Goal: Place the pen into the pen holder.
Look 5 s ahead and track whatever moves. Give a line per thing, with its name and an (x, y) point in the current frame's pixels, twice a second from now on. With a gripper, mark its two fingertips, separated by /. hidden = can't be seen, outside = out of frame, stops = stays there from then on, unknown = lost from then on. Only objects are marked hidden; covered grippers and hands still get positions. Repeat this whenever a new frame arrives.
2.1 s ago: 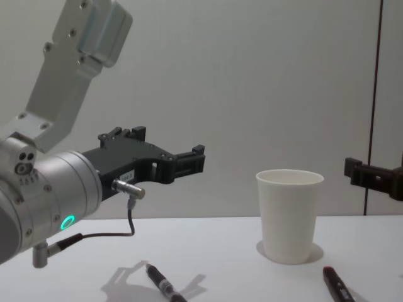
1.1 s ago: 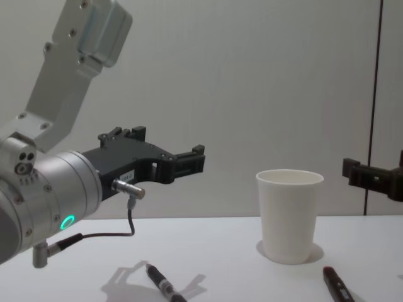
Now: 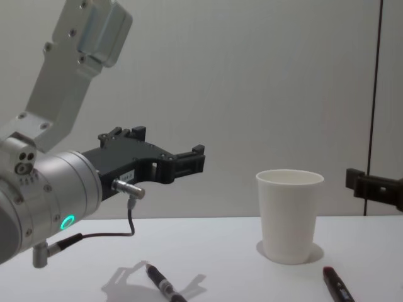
right gripper: (351, 178)/(402, 171) (355, 191)/(402, 184) (359, 205)/(402, 198) (367, 221)/(402, 214) (365, 234)/(402, 227) (348, 243)/(401, 234) (334, 251)/(399, 242) (330, 258)/(395, 252) (326, 265)/(391, 260) (323, 273)/(387, 268) (321, 281)/(383, 276)

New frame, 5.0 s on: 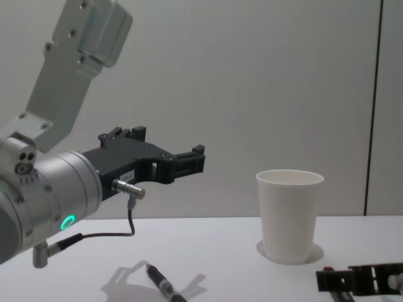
black marker with red ends: (341, 290) (341, 290) (341, 290) (341, 290) (341, 290) (340, 290) (340, 289) (343, 287) (348, 284) (354, 263) (352, 226)
right gripper: (321, 281)/(383, 276) (317, 288)/(380, 283) (314, 295)/(377, 289) (315, 298)/(373, 293) (321, 298)/(367, 293) (327, 297)/(358, 293) (335, 293)/(350, 291) (340, 292)/(354, 288) (346, 292)/(361, 285) (341, 259)/(356, 252) (327, 209)/(343, 202)

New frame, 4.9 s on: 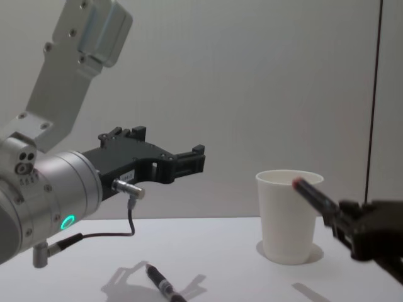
black marker with red ends: (354, 234) (344, 192) (334, 150) (324, 108) (304, 110) (293, 114) (288, 116) (284, 120) (283, 150) (286, 196) (286, 196)
right gripper: (329, 217)/(344, 209) (322, 177)/(338, 170) (315, 137)/(331, 130) (308, 96)/(324, 91) (291, 99)/(306, 94) (279, 103)/(294, 97) (275, 105)/(289, 99) (270, 109)/(284, 103) (261, 114)/(284, 104) (249, 118)/(290, 102) (253, 114)/(301, 97)

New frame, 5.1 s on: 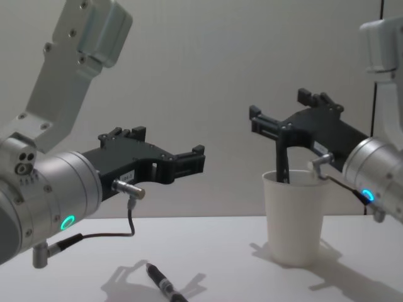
left gripper: (140, 135)/(200, 155) (140, 135)/(200, 155) (140, 135)/(200, 155) (140, 135)/(200, 155) (140, 135)/(200, 155) (140, 135)/(200, 155) (141, 137)/(200, 157) (130, 143)/(189, 164) (121, 153)/(181, 174) (131, 177)/(191, 198) (146, 208)/(208, 227)
right gripper: (254, 113)/(303, 96) (273, 105)/(325, 91) (301, 119)/(354, 107) (328, 141)/(384, 130) (341, 156)/(397, 146) (347, 165)/(402, 156) stops

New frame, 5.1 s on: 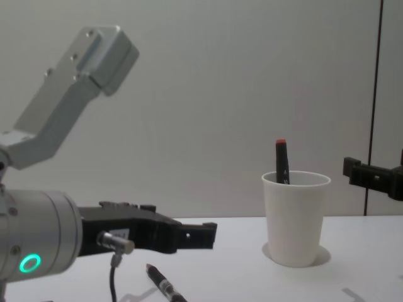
black pen with silver tip: (167, 289) (167, 289) (167, 289) (167, 289) (167, 289) (167, 289) (167, 289) (167, 289) (163, 289) (156, 289) (157, 289)
left gripper: (149, 214)/(211, 233) (152, 237)/(215, 254) (148, 251)/(208, 266) (144, 265)/(202, 278) (140, 277)/(198, 289) (143, 278)/(201, 291) (150, 279)/(197, 290) (155, 281)/(193, 290) (159, 282)/(184, 288) (162, 284)/(173, 286) (166, 283)/(174, 286)

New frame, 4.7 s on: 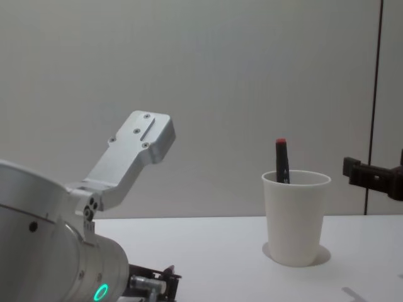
black pen with silver tip: (156, 289) (157, 289) (140, 274) (120, 225) (107, 181) (122, 154) (136, 128) (176, 116) (233, 115) (271, 115) (281, 115)
left gripper: (164, 284)/(173, 286) (167, 283)/(176, 286) (159, 252)/(168, 255) (133, 204)/(142, 208) (116, 161)/(124, 164) (129, 131)/(139, 135) (142, 102)/(153, 107) (181, 89)/(194, 94) (237, 86)/(252, 92) (276, 84)/(292, 90) (287, 83)/(303, 90)

